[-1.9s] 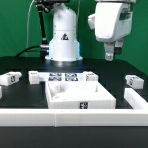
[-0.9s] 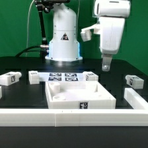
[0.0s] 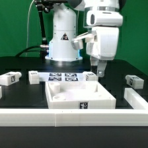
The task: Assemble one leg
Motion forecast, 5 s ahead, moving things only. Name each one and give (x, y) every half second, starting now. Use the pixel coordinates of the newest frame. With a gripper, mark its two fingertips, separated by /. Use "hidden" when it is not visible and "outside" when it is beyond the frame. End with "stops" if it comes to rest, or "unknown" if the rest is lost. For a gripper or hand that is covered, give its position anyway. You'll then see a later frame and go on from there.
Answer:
white square tabletop: (80, 96) (80, 96) (80, 96) (80, 96) (80, 96) (79, 95) (77, 96) (79, 97) (85, 99) (99, 102) (105, 103)
gripper: (101, 75)/(95, 72) (90, 77)/(84, 73) (86, 80)/(81, 76) (79, 86)/(75, 81) (79, 90)/(76, 86) (77, 88)/(77, 88) (77, 88)/(77, 88) (84, 89)/(84, 89) (84, 90)/(83, 89) (99, 92)/(99, 92) (101, 94)/(99, 91)

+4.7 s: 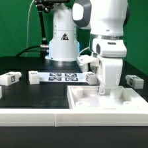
gripper: (101, 93)/(100, 92) (102, 96)/(98, 89) (103, 95)/(98, 88) (114, 75)/(112, 71) (113, 75)/(116, 71) (119, 76)/(133, 73) (128, 77)/(147, 75) (128, 77)/(146, 75) (128, 76)/(146, 75) (127, 77)/(145, 77) (131, 80)/outside

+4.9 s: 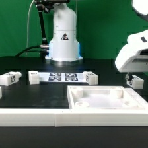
white table leg with tags: (135, 82) (135, 82) (135, 82) (134, 81) (132, 80) (131, 80) stops
gripper: (131, 80)/outside (129, 80)/(147, 79) (127, 81)/(145, 81) (126, 84)/(143, 84) (125, 84)/(141, 84) (132, 84)/(134, 84) (133, 84)/(133, 84) (133, 82)/(140, 82) (130, 83)/(146, 82) (127, 83)/(142, 82) (130, 82)/(139, 82)

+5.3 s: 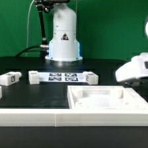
white table leg with tags: (131, 79) (129, 72) (128, 64) (130, 65) (131, 65) (131, 65) (126, 63) (123, 67) (124, 71) (127, 75) (132, 81)
gripper: (131, 82)/(138, 82) (130, 76)/(137, 76) (126, 62)/(134, 62) (129, 63)/(138, 63) (132, 57)/(141, 56) (129, 55)/(138, 55) (125, 54)/(134, 53) (120, 57)/(130, 56) (120, 58)/(131, 58) (123, 64)/(134, 63) (129, 73)/(140, 72)

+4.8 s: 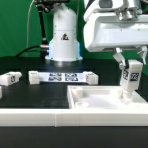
white table leg with tags: (131, 78) (134, 85) (133, 90) stops
gripper: (127, 67)/(138, 66) (131, 74)/(142, 73) (129, 80)/(140, 79) (129, 81)/(140, 80) (122, 82)/(146, 79) (123, 74)/(147, 72) (121, 82)/(145, 79) (120, 81)/(144, 77) (127, 81)/(138, 79) (125, 80)/(138, 79) (125, 80)/(138, 80)

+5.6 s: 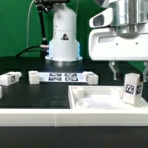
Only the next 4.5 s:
gripper: (125, 80)/(137, 80) (119, 83)/outside (123, 83)/outside (129, 83)/(142, 82) (129, 83)/(140, 82) (126, 83)/(140, 84) (126, 83)/(138, 84) (119, 82)/(147, 84) (119, 84)/(147, 83) (123, 84)/(145, 82)

